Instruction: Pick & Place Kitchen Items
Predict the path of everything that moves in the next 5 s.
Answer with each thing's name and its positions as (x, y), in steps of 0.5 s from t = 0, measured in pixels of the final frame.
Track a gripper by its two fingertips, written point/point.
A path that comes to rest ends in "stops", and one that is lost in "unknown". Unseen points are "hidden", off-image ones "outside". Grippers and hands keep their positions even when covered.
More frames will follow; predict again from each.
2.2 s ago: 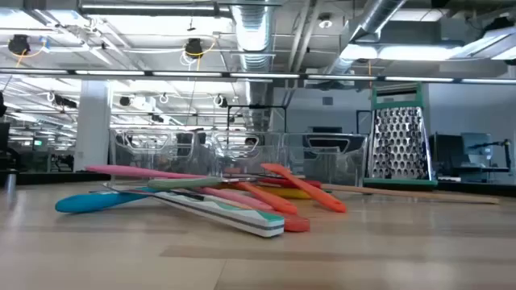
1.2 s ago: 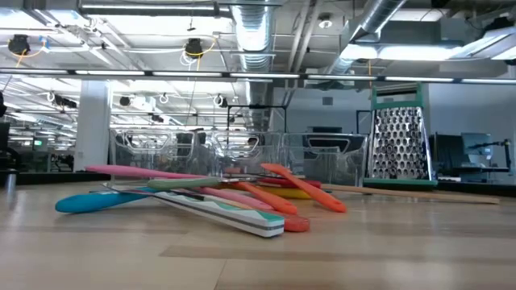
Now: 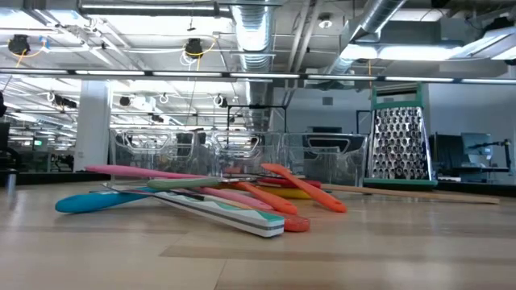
robot's left gripper: outside outside outside outside outside outside outside outside outside (139, 7)/(138, 7) (139, 8)/(139, 7)
robot's right gripper: outside outside outside outside outside outside (372, 7)/(372, 7) outside (343, 12)/(343, 12) (323, 38)/(323, 38) (300, 81)/(300, 81)

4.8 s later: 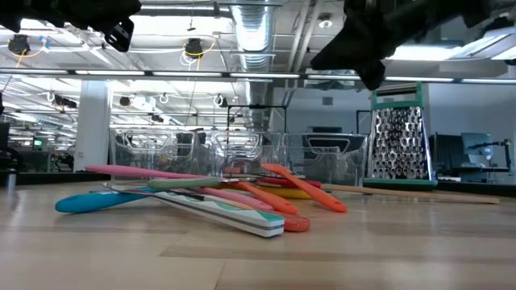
robot's right gripper: (309, 66)/(309, 66) (296, 120)/(297, 121) (290, 146)/(298, 156) (285, 145)/(299, 160) (270, 117)/(281, 133) (276, 114)/(285, 121) (262, 140)/(272, 144) (285, 157)/(293, 160) (326, 153)/(331, 155) (318, 119)/(321, 123) (297, 147)/(301, 153)

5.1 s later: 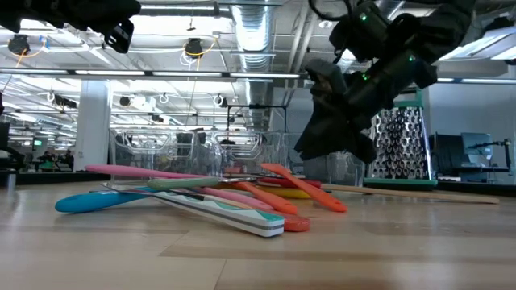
orange silicone spatula: (305, 187) (305, 187) (305, 187) (305, 187) (305, 187) (305, 187) (305, 187) (306, 187) (310, 184) (309, 181) (305, 157)
robot's right gripper: (293, 152)/(298, 159) (277, 141)/(292, 160) (278, 143)/(291, 159) (279, 144)/(292, 157) (280, 142)/(293, 155) (272, 155)/(286, 167) (270, 163)/(283, 174) (270, 163)/(279, 171) (271, 163)/(272, 164) (267, 157)/(267, 157) (261, 128)/(261, 128)

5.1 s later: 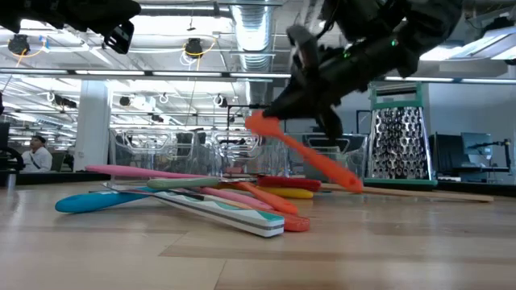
orange silicone spatula: (304, 151) (303, 82) (300, 50) (295, 42) (292, 35) (291, 34) (289, 35) (288, 34) (285, 22) stops
robot's left gripper: (138, 11)/(138, 11) (138, 11)/(138, 11) (154, 2)/(154, 2) (193, 16)/(193, 16) (208, 28)/(208, 28) (240, 34)/(240, 34) (262, 39)/(262, 34) (270, 29)/(271, 14) (272, 28)/(273, 10) (294, 33)/(297, 15) (295, 27)/(296, 19)
robot's right gripper: (263, 112)/(263, 112) (281, 35)/(281, 35) (287, 12)/(287, 12) outside outside outside outside outside outside stops

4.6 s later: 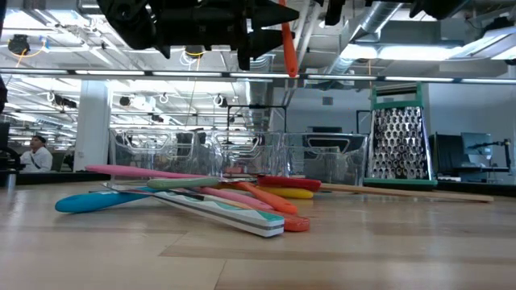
orange silicone spatula: (285, 20) (285, 20) (286, 19) (274, 18) (254, 16) (208, 34) (189, 75) (177, 117) (165, 145) (161, 149) (161, 149)
robot's left gripper: (294, 32)/(297, 14) (295, 25)/(296, 20) (295, 22)/(296, 21) (295, 25)/(296, 24) (259, 19)/(260, 19) (209, 41)/(209, 41) (194, 78)/(194, 78) (181, 130)/(181, 130) (164, 153)/(164, 153) stops
robot's right gripper: outside outside outside outside outside outside (353, 5)/(353, 5) (361, 22)/(361, 22) stops

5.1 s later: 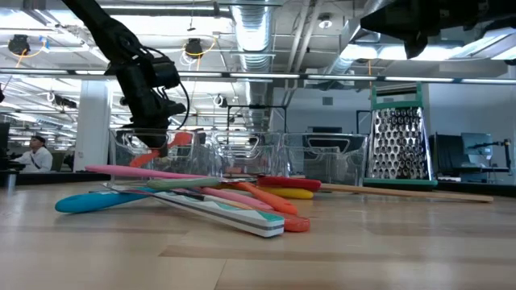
orange silicone spatula: (161, 149) (160, 176) stops
robot's left gripper: (164, 155)/(164, 155) (163, 155)/(166, 154) (175, 141)/(176, 141) (184, 78)/(184, 78) (170, 7)/(170, 7) outside outside outside (120, 4)/(120, 4) (123, 4)/(123, 4) (161, 35)/(161, 35)
robot's right gripper: (361, 23)/(361, 23) (361, 23)/(361, 23) (361, 22)/(361, 22) (361, 22)/(361, 22) (361, 22)/(361, 22) (361, 21)/(361, 21) (361, 13)/(361, 13) (350, 29)/(350, 29) (350, 89)/(350, 89) (336, 137)/(335, 136) (342, 159)/(342, 159)

